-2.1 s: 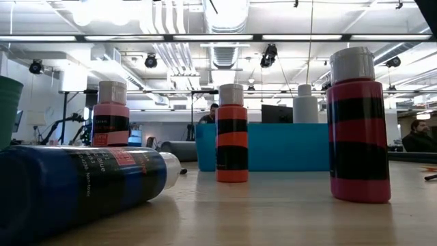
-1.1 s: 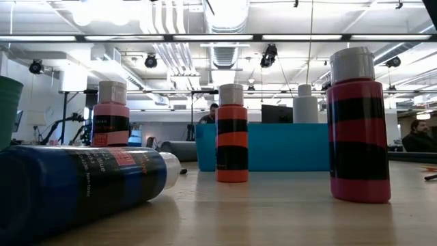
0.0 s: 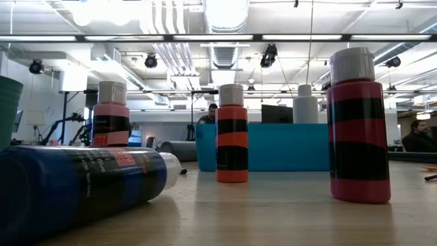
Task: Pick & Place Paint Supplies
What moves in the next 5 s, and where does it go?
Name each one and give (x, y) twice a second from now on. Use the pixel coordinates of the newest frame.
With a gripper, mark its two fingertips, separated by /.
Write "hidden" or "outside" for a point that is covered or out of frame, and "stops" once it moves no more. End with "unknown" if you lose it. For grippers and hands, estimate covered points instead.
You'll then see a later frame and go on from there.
paintbrush: hidden hidden hidden hidden hidden hidden hidden (40, 23) (35, 24) (29, 26) (25, 28)
robot's left gripper: outside outside outside outside outside outside outside outside outside outside (47, 11)/(46, 11)
robot's right gripper: outside outside outside outside outside (261, 2)/(266, 6) (261, 2)/(268, 7) (261, 2)/(266, 6) (261, 2)/(268, 7) (263, 5)/(269, 9) (264, 7)/(270, 11)

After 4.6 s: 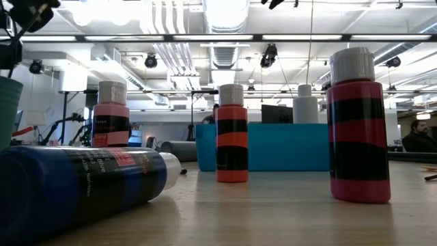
paintbrush: (28, 26) (24, 29) (20, 32) (17, 38) (15, 55) (14, 72) (10, 80) (7, 87) stops
robot's left gripper: (54, 2)/(53, 2) (46, 17)/(45, 16) (40, 7)/(39, 6) (34, 9)/(34, 8) (31, 26)/(31, 25) (37, 47)/(36, 47) (31, 64)/(31, 64) (31, 65)/(31, 64) (26, 69)/(24, 68) (24, 68)/(20, 65) (26, 46)/(11, 31)

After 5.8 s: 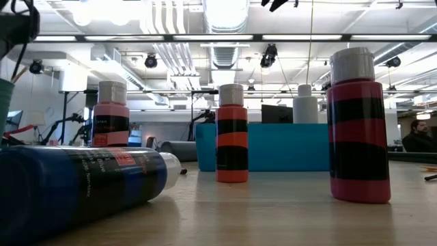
robot's right gripper: (263, 7)/(270, 12) (265, 9)/(271, 13) (254, 1)/(258, 5) (252, 9)/(256, 12) (252, 17)/(256, 20) (252, 17)/(258, 22) (252, 16)/(258, 22) (253, 17)/(258, 22) stops

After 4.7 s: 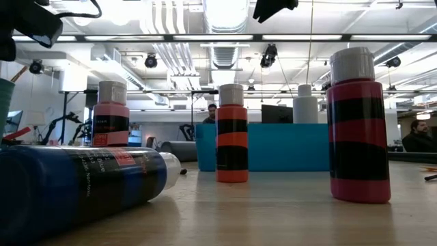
paintbrush: (9, 85) (11, 82) (10, 82) (18, 82) (17, 80) stops
green cup: (3, 111) (5, 105) (5, 101) (7, 107) stops
robot's right gripper: (254, 19)/(258, 23) (255, 20)/(258, 23) (257, 21)/(259, 23) (257, 21)/(260, 24) (258, 21)/(262, 25) (258, 21)/(263, 25) (258, 21)/(262, 25) (258, 22)/(262, 25) outside/(278, 3) outside outside

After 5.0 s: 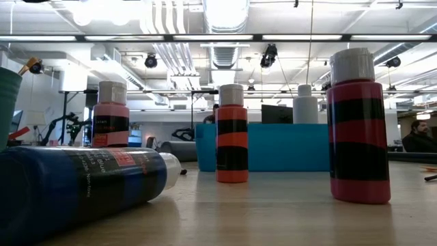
robot's left gripper: outside outside outside outside outside outside outside outside (78, 5)/outside (90, 28)/(88, 23) (81, 68)/(79, 65)

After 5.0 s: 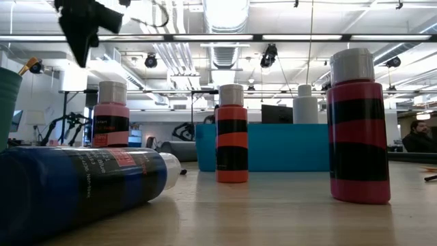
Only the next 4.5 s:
robot's left gripper: (81, 68)/(79, 65) (71, 105)/(67, 104) (67, 124)/(65, 124) (75, 136)/(73, 137) (76, 147)/(73, 148) (70, 153)/(67, 154) (69, 158)/(67, 160) (70, 158)/(68, 160) (69, 158)/(69, 158) (70, 106)/(70, 106)

